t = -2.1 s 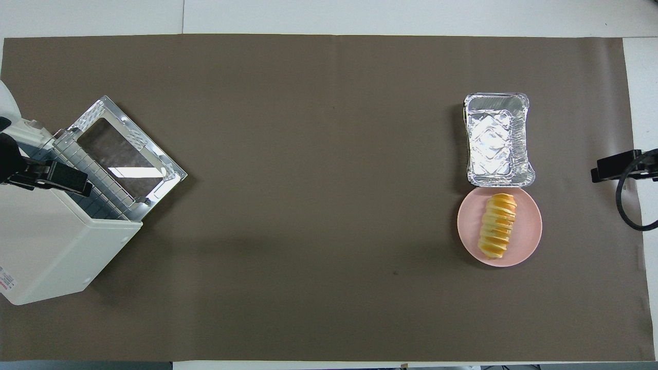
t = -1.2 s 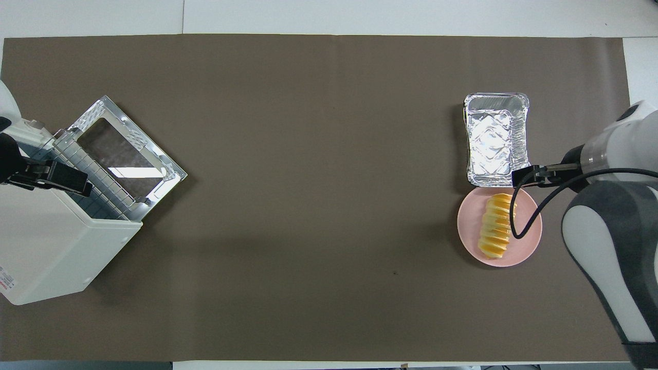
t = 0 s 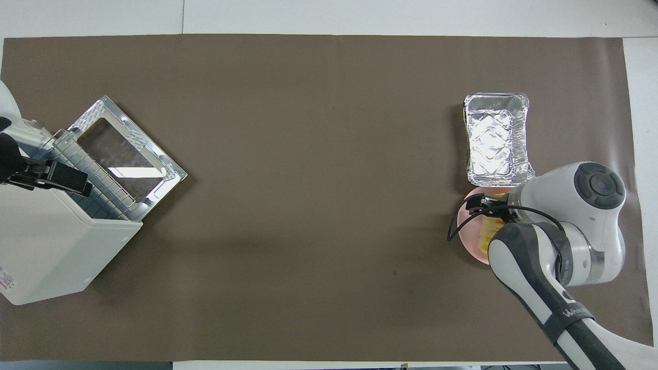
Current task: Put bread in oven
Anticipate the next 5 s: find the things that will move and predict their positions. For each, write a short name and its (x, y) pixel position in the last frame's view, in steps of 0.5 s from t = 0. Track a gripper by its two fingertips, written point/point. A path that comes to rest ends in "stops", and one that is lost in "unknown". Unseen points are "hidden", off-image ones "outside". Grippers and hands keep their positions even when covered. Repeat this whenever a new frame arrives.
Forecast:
yellow ridged bread roll: (498, 225) (498, 225) (497, 223) (502, 220) (515, 170) (513, 145) (495, 136) (483, 142) stops
robot's right gripper: (507, 221)/(471, 210) (513, 236)/(477, 224) (500, 233)/(486, 228) (504, 220)/(500, 218) (515, 176)/(510, 175) (509, 147)/(505, 146) (500, 143)/(487, 142) (530, 135)/(493, 136) (545, 139)/(509, 140) (532, 144)/(509, 144) (519, 144)/(518, 144)

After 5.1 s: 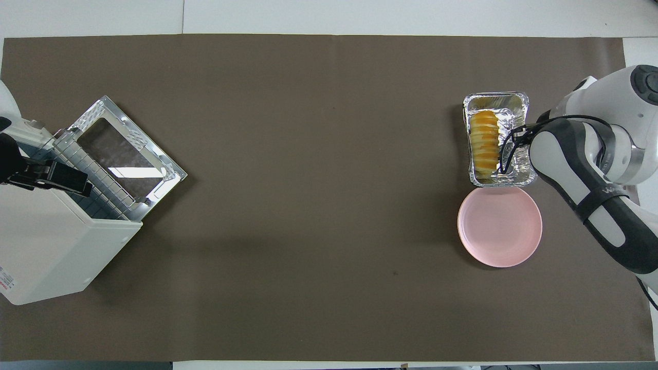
yellow ridged bread roll: (484, 143) (443, 139) (358, 136) (302, 142) (288, 145) stops
aluminium foil tray: (499, 139) (456, 134) (369, 133) (311, 141) (296, 143) stops
robot's left gripper: (84, 189)/(31, 184) (84, 189)/(31, 184) (84, 189)/(31, 184) (84, 189)/(31, 184) (84, 189)/(31, 184) (84, 189)/(31, 184) (84, 190)/(32, 184) (88, 185)/(34, 181) (154, 162)/(101, 156) (278, 126)/(232, 129) (337, 140)/(298, 146)
robot's right gripper: (517, 143)/(516, 143) (472, 125)/(471, 125) (385, 138)/(385, 138) (339, 142)/(338, 142) (323, 146)/(323, 146) (328, 149)/(321, 150) (335, 151)/(322, 151) (400, 147)/(365, 147) (528, 134)/(480, 129) (604, 140)/(549, 136) (600, 152)/(546, 148)

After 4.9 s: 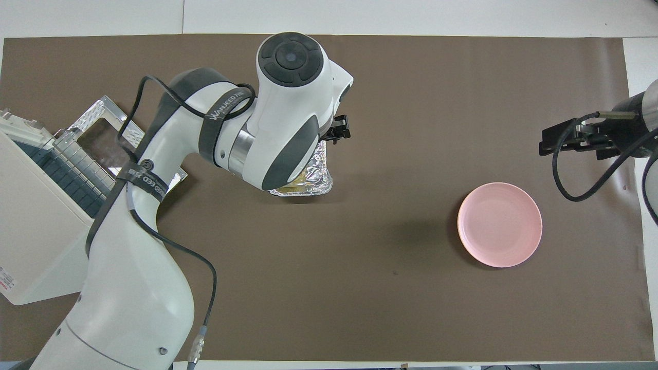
yellow ridged bread roll: (291, 149) hidden hidden hidden hidden (195, 137) (135, 139) (96, 152) (82, 167) (69, 176) (61, 179)
aluminium foil tray: (298, 148) (298, 148) (298, 148) (298, 151) (266, 147) (204, 132) (137, 134) (98, 147) (83, 161) (71, 168) (63, 172)
robot's left gripper: (335, 139)/(295, 145) (337, 137)/(300, 144) (336, 146)/(312, 151) (324, 149)/(323, 150) (306, 143)/(305, 143) (235, 113)/(234, 113) (162, 111)/(161, 111) (125, 130)/(124, 131) (114, 143)/(113, 144) (96, 152)/(95, 152) (90, 162)/(89, 162)
robot's right gripper: (597, 153)/(543, 149) (605, 153)/(552, 149) (617, 152)/(564, 148) (629, 165)/(574, 161) (637, 164)/(581, 163) (634, 164)/(579, 163) (634, 164)/(578, 163) (638, 163)/(582, 162) stops

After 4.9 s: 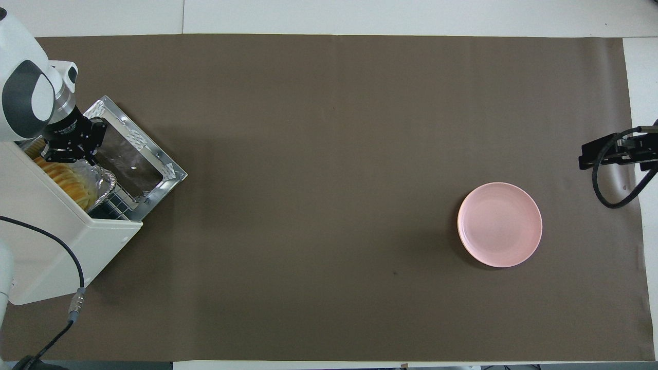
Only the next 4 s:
robot's left gripper: (91, 160)/(90, 161) (84, 165)/(83, 165) (92, 158)/(72, 170) (104, 146)/(64, 167) (92, 139)/(47, 157) (57, 150)/(1, 157) (35, 173)/outside (36, 177)/outside (64, 178)/(9, 172)

